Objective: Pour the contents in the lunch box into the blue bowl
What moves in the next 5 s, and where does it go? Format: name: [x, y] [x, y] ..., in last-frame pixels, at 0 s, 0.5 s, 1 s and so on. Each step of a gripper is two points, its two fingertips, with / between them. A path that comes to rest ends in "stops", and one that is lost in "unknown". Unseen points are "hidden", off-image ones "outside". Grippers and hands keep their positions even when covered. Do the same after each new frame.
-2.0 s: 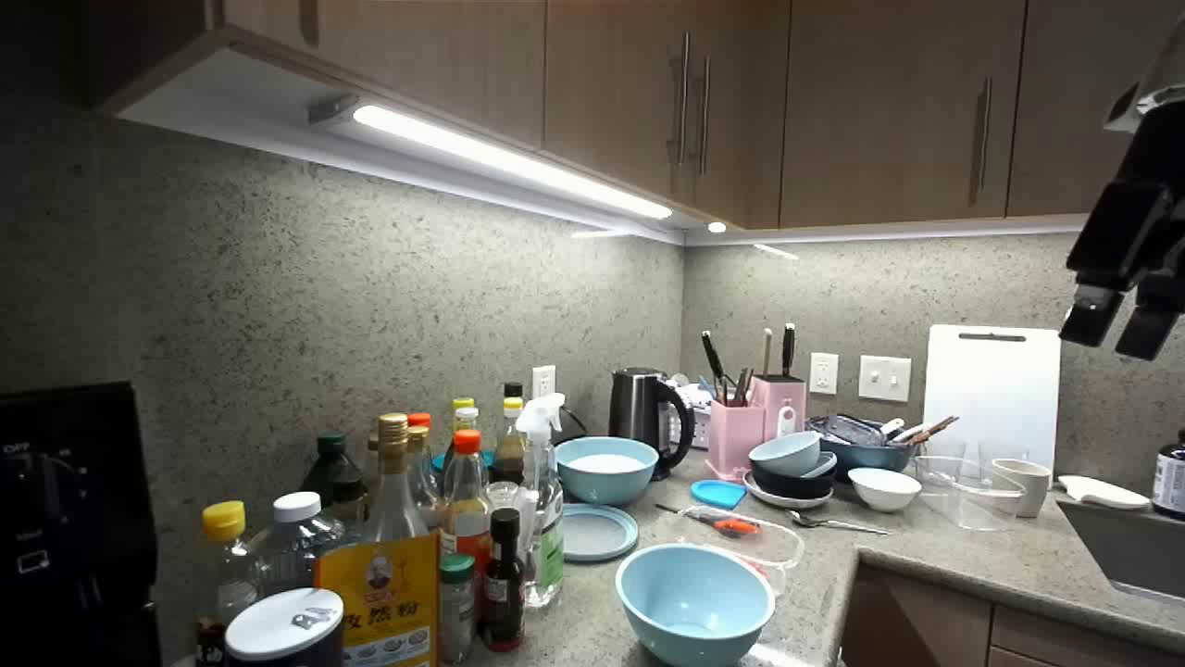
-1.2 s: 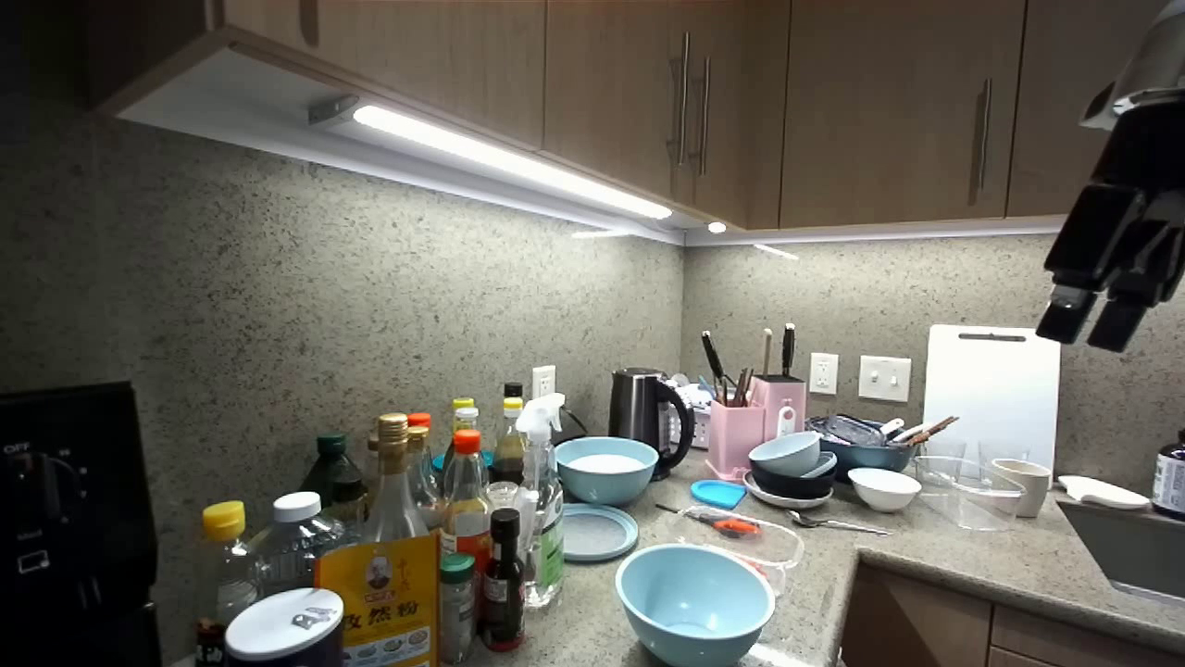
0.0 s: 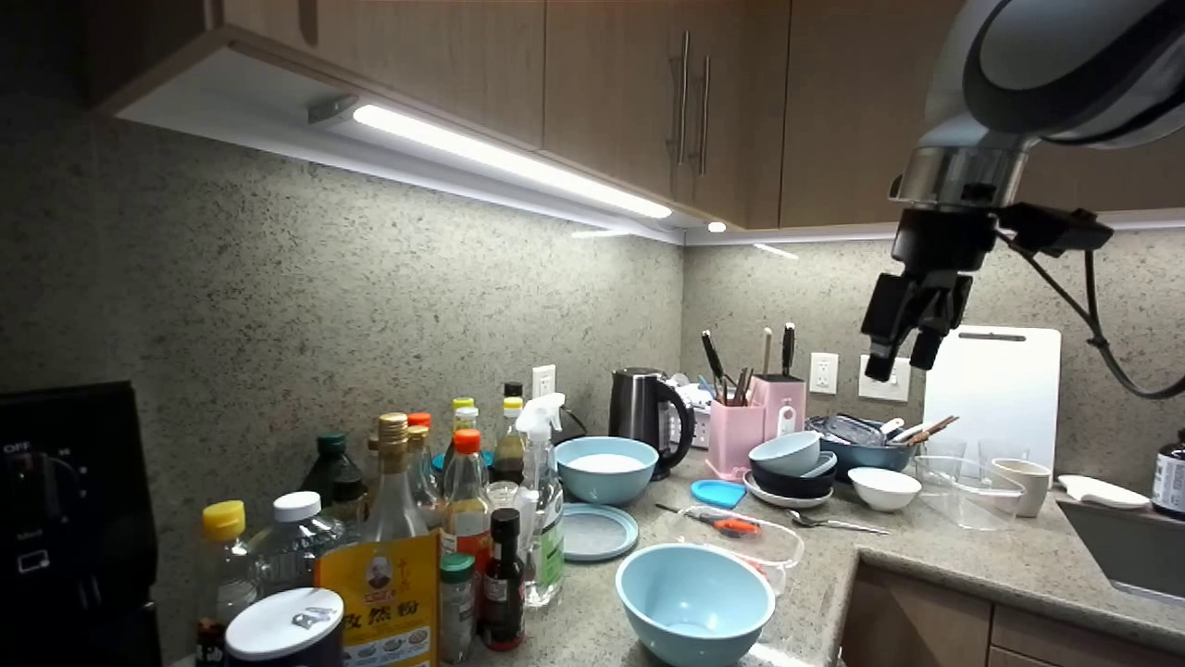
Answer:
clear plastic lunch box: [733, 552] [733, 552] [733, 552] [733, 552] [733, 552] [733, 552] [733, 552] [733, 552] [733, 552] [738, 550] [724, 526]
red and white wrapped candies: [748, 569] [748, 569] [748, 569] [748, 569] [748, 569] [748, 569] [748, 569] [748, 569] [748, 569] [750, 565] [731, 543]
gripper: [921, 368]/[879, 379] [876, 435]/[841, 451] [865, 440]/[831, 456] [863, 456]/[828, 472] [845, 480]/[811, 496] [834, 485]/[798, 499] [815, 512]/[779, 525] [810, 518]/[775, 531] [798, 528]/[766, 542] [789, 541]/[773, 548] [775, 527]/[772, 528]

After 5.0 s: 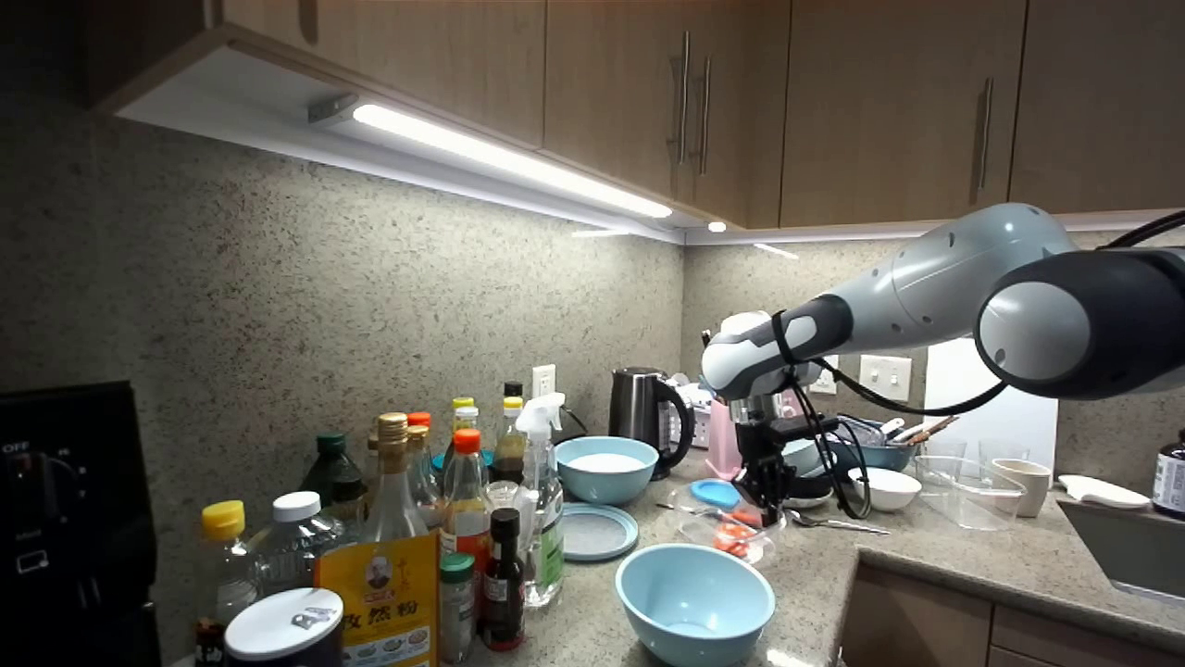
clear plastic lunch box: [724, 526] [720, 507] [730, 491] [732, 488] [729, 489] [737, 477] [731, 474] [709, 475] stops
red and white wrapped candies: [731, 543] [728, 524] [739, 509] [740, 507] [737, 510] [746, 494] [739, 494] [715, 501] [712, 510] [707, 504] [705, 504]
gripper: [775, 527]/[772, 528] [772, 510]/[770, 511] [786, 493]/[783, 494] [788, 492]/[785, 493] [784, 485]/[781, 486] [791, 467]/[789, 469] [788, 464]/[786, 466] [762, 467]/[760, 470] [758, 474]/[755, 477] [749, 466]/[747, 468] [747, 468]/[744, 470]

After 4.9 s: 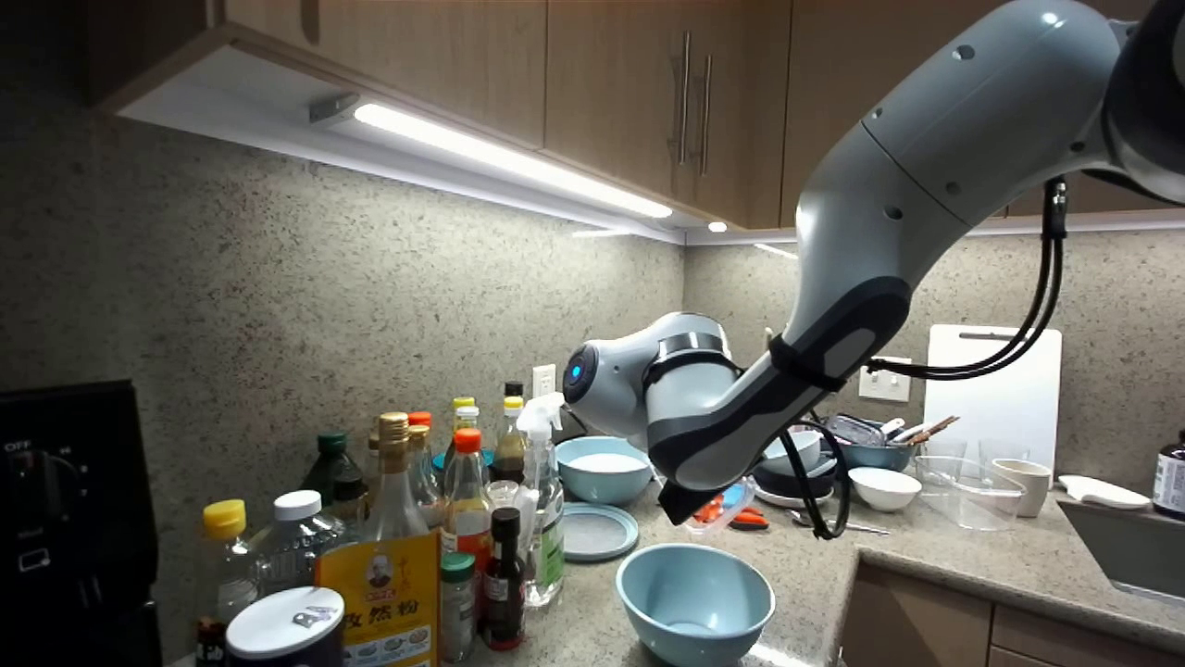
clear plastic lunch box: [704, 474] [702, 462] [700, 480] [704, 487] [704, 510] [706, 504] [708, 497] [709, 488] [709, 476] [703, 460] [694, 463]
red and white wrapped candies: [705, 506] [704, 492] [706, 516] [709, 524] [710, 546] [716, 542] [721, 537] [726, 532] [727, 525] [721, 514] [709, 517]
gripper: [747, 468]/[745, 470] [748, 454]/[745, 456] [756, 477]/[753, 480] [758, 475]/[755, 477] [753, 495]/[750, 498] [757, 500]/[754, 503] [757, 490]/[755, 493] [757, 492]/[754, 495] [763, 490]/[760, 493] [743, 462]/[741, 465] [737, 473]/[735, 475]

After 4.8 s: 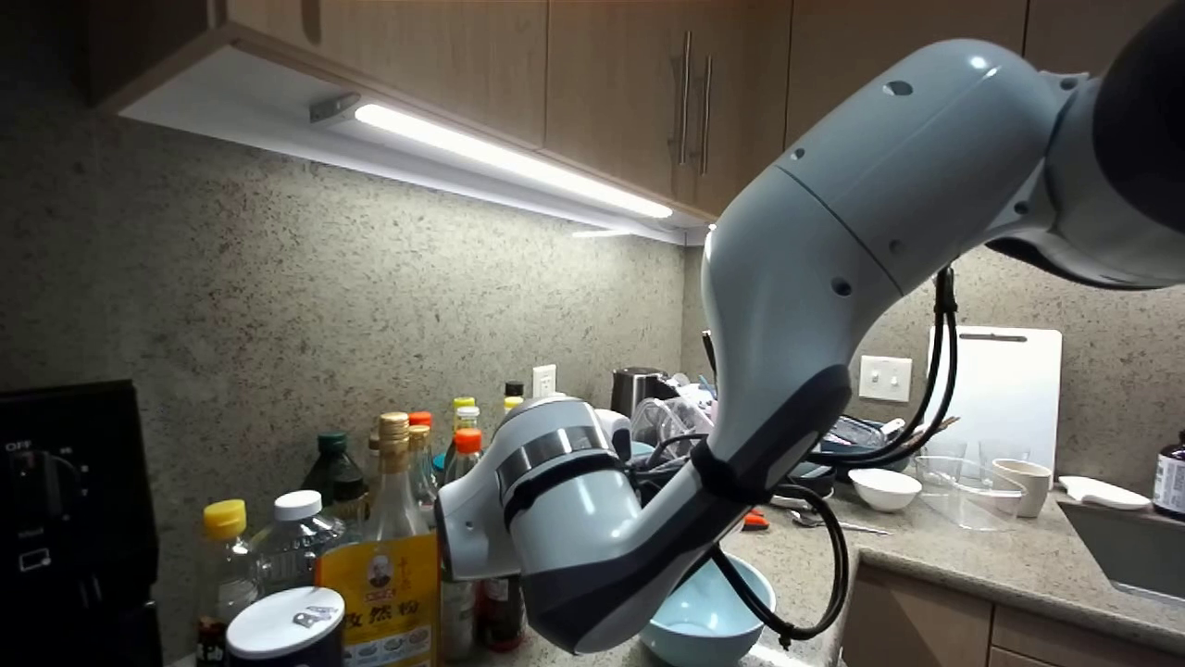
clear plastic lunch box: [698, 454] [688, 478] [681, 499] [693, 491] [704, 449] [704, 427] [706, 428] [695, 454] [687, 477] [698, 486] [710, 494]
red and white wrapped candies: [717, 510] [697, 528] [681, 545] [696, 539] [713, 513] hidden [688, 624] stops
gripper: [742, 465]/[740, 467] [711, 487]/[708, 489] [719, 483]/[716, 486] [732, 477]/[729, 479] [747, 463]/[745, 465] [758, 444]/[756, 446] [759, 442]/[757, 444] [723, 471]/[720, 473] [733, 482]/[730, 484] [744, 496]/[741, 497] [750, 502]/[746, 503]

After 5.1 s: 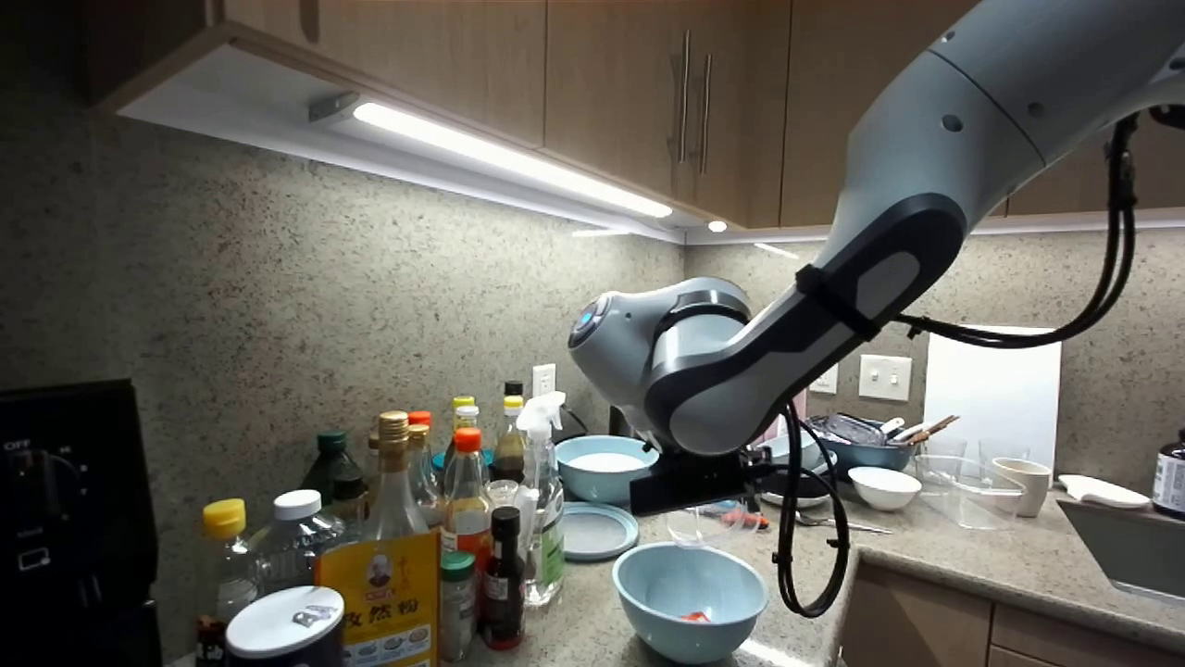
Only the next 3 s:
clear plastic lunch box: [713, 497] [736, 503] [737, 525] [733, 551] [731, 561] stops
gripper: [757, 504]/[753, 505] [786, 517]/[782, 517] [768, 534]/[765, 534] [759, 564]/[755, 564] [772, 573]/[750, 572] [792, 562]/[742, 562] [793, 509]/[734, 502]

